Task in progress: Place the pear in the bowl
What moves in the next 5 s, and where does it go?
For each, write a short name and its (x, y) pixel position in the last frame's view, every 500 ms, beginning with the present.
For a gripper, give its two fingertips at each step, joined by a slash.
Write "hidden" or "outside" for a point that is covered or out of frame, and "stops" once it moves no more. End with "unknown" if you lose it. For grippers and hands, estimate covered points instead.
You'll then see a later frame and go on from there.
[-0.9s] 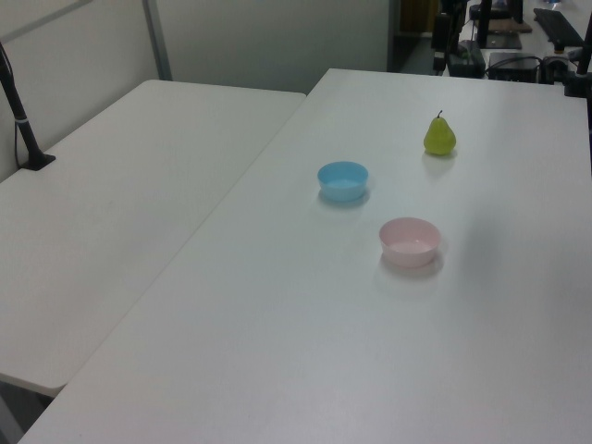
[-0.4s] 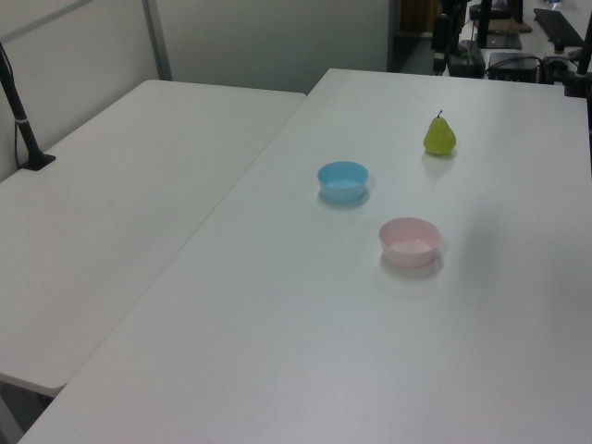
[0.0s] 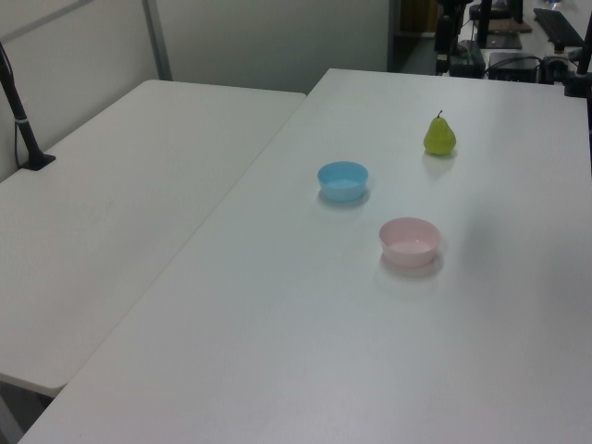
green pear: (439, 137) (439, 137) (439, 137) (439, 137) (439, 134) (434, 129) (423, 143) (412, 184) (405, 218) (403, 228) (404, 233)
gripper: (450, 56)/(441, 72) (453, 63)/(444, 79) (457, 95)/(447, 112) (449, 119)/(439, 137) (443, 133)/(436, 146) (438, 120)/(432, 133) (424, 140)/(416, 154) (411, 186)/(402, 203) (408, 213)/(399, 232) (410, 213)/(400, 237) (416, 164)/(403, 189)

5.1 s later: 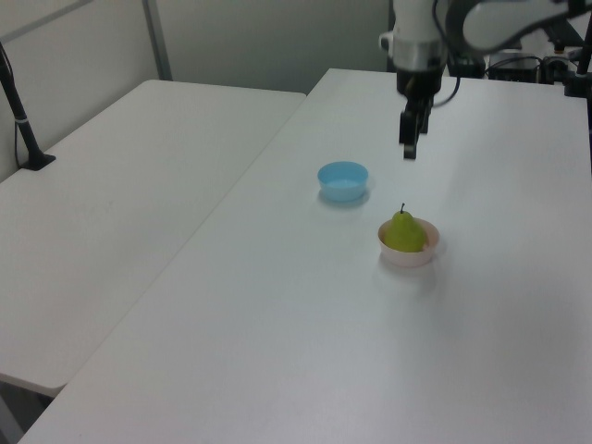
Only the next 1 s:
gripper: (420, 139)/(409, 163) (448, 61)/(438, 79) (454, 48)/(444, 65)

